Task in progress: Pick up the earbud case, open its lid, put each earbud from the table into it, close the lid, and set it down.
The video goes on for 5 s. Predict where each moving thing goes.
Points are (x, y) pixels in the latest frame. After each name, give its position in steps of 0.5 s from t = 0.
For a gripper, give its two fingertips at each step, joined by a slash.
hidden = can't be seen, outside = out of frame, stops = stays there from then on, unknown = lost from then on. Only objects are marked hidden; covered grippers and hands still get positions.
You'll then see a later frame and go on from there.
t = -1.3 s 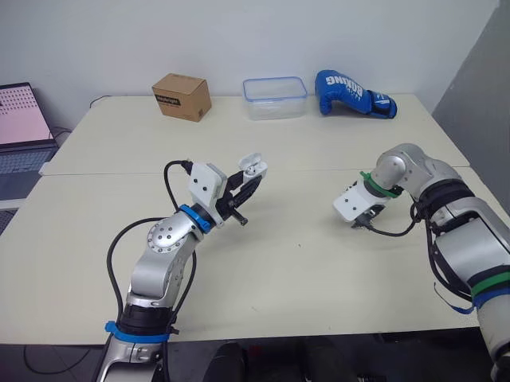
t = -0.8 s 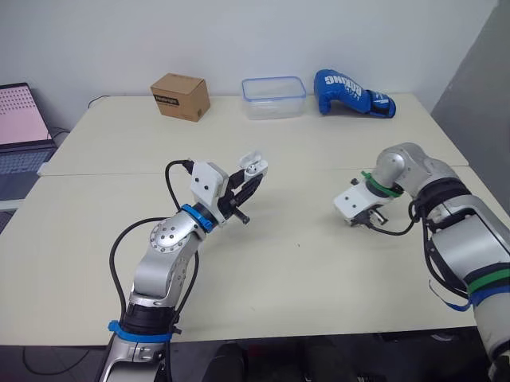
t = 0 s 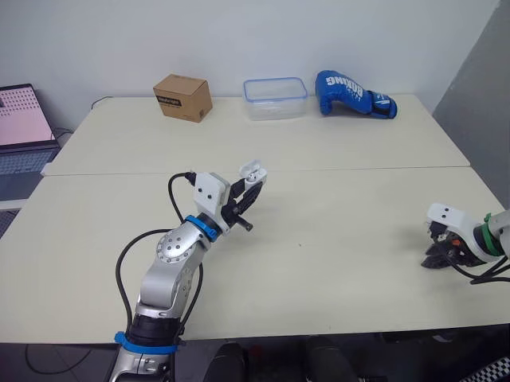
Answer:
white earbud case: (253, 174) (254, 177) (253, 176) (277, 179) (284, 164) (284, 164) (284, 165) (289, 172) (295, 182) (298, 191) (299, 198)
white earbud: hidden (426, 261) (426, 259) (309, 144) (298, 147) (291, 150) (288, 160) (292, 171) (299, 181) (304, 187) hidden
white earbud: (251, 178) (251, 181) (250, 181) (272, 181) (279, 166) (278, 166) (279, 166) (284, 173) (290, 182) (293, 187) hidden
left gripper: (249, 177)/(262, 182) (249, 180)/(264, 185) (249, 179)/(262, 185) (272, 181)/(284, 188) (278, 166)/(291, 174) (278, 166)/(291, 174) (279, 166)/(292, 175) (284, 173)/(296, 183) (289, 182)/(300, 194) (293, 189)/(302, 202) (295, 195)/(303, 207)
right gripper: (421, 265)/(426, 253) (422, 269)/(427, 251) (423, 265)/(424, 257) (304, 149)/(308, 142) (292, 150)/(300, 144) (285, 152)/(292, 147) (286, 161)/(296, 154) (290, 165)/(298, 159) (294, 168)/(299, 163) (298, 172)/(301, 169) (301, 180)/(303, 177)

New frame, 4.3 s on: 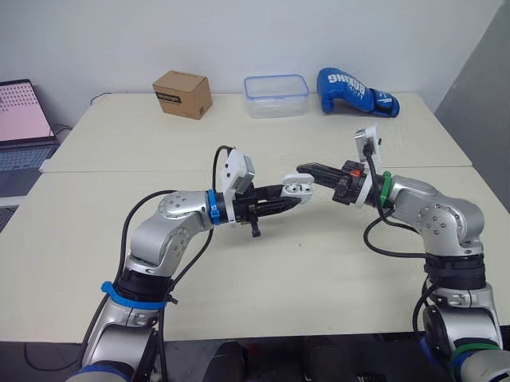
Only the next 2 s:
white earbud case: (298, 188) (299, 195) (300, 201) (299, 217) (295, 226)
left gripper: (292, 187)/(302, 200) (294, 192)/(303, 205) (294, 196)/(303, 208) (295, 212)/(303, 221) (247, 204)/(261, 222)
right gripper: (296, 169)/(300, 166) (299, 177)/(302, 173) (296, 193)/(299, 189) (316, 223)/(328, 205) (338, 234)/(353, 205)

